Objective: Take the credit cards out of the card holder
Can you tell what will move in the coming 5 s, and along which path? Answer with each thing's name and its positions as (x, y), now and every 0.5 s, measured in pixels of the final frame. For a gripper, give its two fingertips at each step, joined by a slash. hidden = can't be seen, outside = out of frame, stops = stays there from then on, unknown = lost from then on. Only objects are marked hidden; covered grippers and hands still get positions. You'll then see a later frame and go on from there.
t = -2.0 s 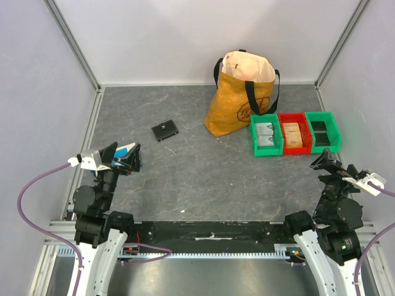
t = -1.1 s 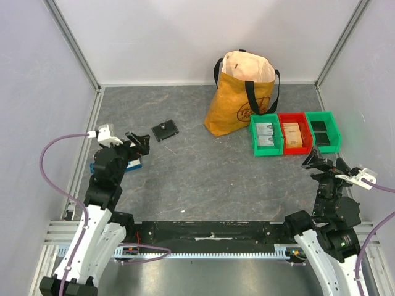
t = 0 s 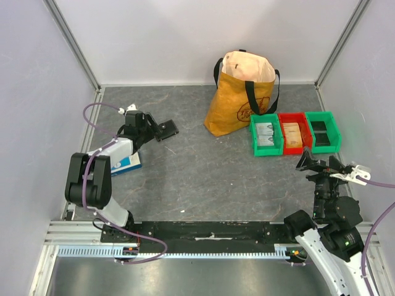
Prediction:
black card holder: (165, 130) (165, 130) (168, 129) (186, 138) (200, 169) (207, 183) stops
robot's left gripper: (149, 136)/(160, 129) (154, 137)/(160, 133) (160, 133)/(160, 133) (179, 135)/(179, 135) (199, 166)/(199, 166) (189, 171)/(199, 177) (179, 173)/(192, 174) (188, 185)/(198, 183) (194, 185)/(203, 184) (197, 184)/(198, 184) (199, 185)/(199, 185)
robot's right gripper: (306, 146)/(329, 153) (304, 146)/(328, 152) (302, 147)/(326, 152) (304, 147)/(328, 152) (262, 149)/(283, 145) (233, 172)/(249, 166) (220, 182)/(228, 178) (215, 185)/(217, 184) (212, 188)/(213, 188) (212, 188)/(213, 188) (205, 180)/(212, 177)

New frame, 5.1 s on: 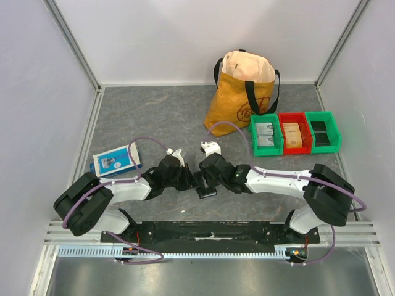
black card holder: (205, 184) (205, 184) (206, 184) (207, 184) (210, 184) (211, 184) hidden hidden (201, 183) (200, 182) (197, 182)
robot's left gripper: (199, 185)/(199, 185) (199, 185)/(199, 185) (200, 185)/(200, 185) (198, 185)/(201, 185) (192, 186)/(208, 188) (208, 184)/(224, 194) (204, 182)/(218, 193) (200, 181)/(214, 188) (191, 181)/(206, 186) (191, 182)/(206, 186) (185, 186)/(194, 186)
robot's right gripper: (204, 179)/(211, 176) (203, 181)/(210, 178) (210, 176)/(210, 176) (227, 174)/(227, 174) (231, 177)/(231, 177) (230, 178)/(230, 178) (229, 178)/(229, 178) (229, 178)/(229, 178) (228, 178)/(228, 178) (218, 169)/(221, 168) (206, 176)/(207, 176)

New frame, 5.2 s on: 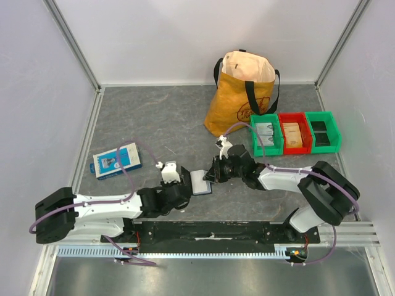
robot's left gripper: (182, 189)/(188, 188) (177, 193)/(178, 192) (180, 192)/(180, 192) (180, 194)/(185, 191) (182, 186)/(187, 185) (186, 179)/(189, 179) (182, 189)/(183, 188) stops
robot's right gripper: (204, 178)/(205, 178) (207, 181)/(208, 181) (202, 178)/(203, 178) (188, 182)/(189, 182) (190, 185)/(191, 185) (198, 172)/(198, 172) (205, 176)/(208, 175) (205, 178)/(209, 177) (205, 180)/(209, 179) stops

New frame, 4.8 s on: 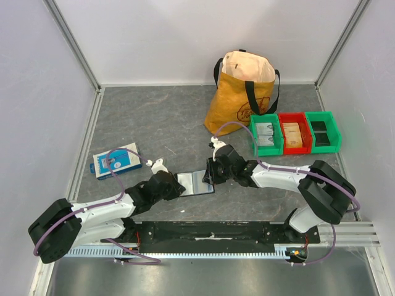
robot's right gripper: (203, 180)/(207, 179) (203, 179)/(208, 178) (203, 181)/(206, 180) (199, 179)/(202, 178) (191, 181)/(194, 179) (192, 183)/(196, 181) (207, 171)/(213, 169) (191, 176)/(196, 174) (188, 181)/(193, 180) (192, 182)/(195, 182) (193, 183)/(194, 183)

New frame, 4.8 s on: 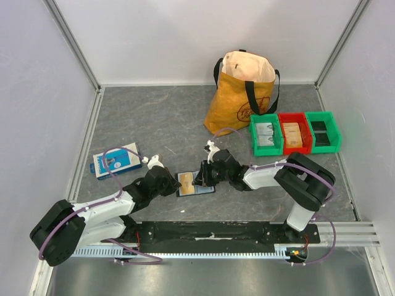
gold credit card: (187, 184) (188, 183) (190, 183) (190, 183) (193, 182) (196, 181) (196, 181) (197, 181) (198, 181) (202, 176) (208, 169)
robot's left gripper: (180, 184)/(180, 184) (180, 184)/(180, 184) (180, 184)/(180, 184) (180, 184)/(180, 184) (180, 184)/(180, 184) (180, 185)/(180, 185) (189, 177)/(189, 177) (191, 182)/(191, 182) (192, 184)/(192, 184) (188, 179)/(194, 178) (194, 146)/(207, 158)
robot's right gripper: (194, 183)/(195, 183) (194, 184)/(194, 184) (198, 183)/(198, 183) (195, 182)/(196, 182) (197, 181)/(197, 181) (203, 179)/(203, 179) (203, 179)/(203, 179) (203, 179)/(203, 179) (202, 179)/(202, 179) (205, 175)/(205, 175) (210, 167)/(210, 167)

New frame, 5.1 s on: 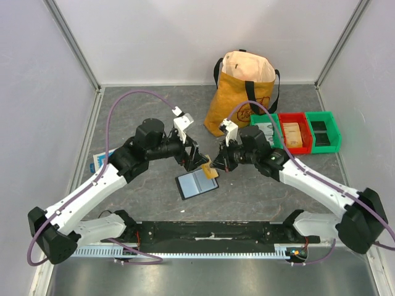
gold credit card: (209, 168) (210, 170) (210, 171) (208, 168) (200, 152) (200, 140) (207, 139) (214, 135) (261, 119) (296, 129) (297, 134)
robot's left gripper: (197, 144)/(208, 159) (208, 153)/(208, 171) (210, 164)/(209, 173) (209, 168)/(209, 168) (199, 144)/(199, 144) (195, 134)/(195, 134) (202, 135)/(202, 135) (193, 138)/(199, 138) (159, 128)/(177, 126) (157, 139)/(175, 139) (155, 138)/(173, 138)
robot's right gripper: (211, 165)/(211, 165) (212, 168)/(212, 168) (211, 168)/(211, 168) (211, 167)/(211, 166) (213, 157)/(223, 143) (207, 152)/(212, 148) (204, 144)/(205, 142) (212, 138)/(212, 138) (255, 120)/(255, 120) (298, 133)/(298, 133) (294, 133)/(294, 133)

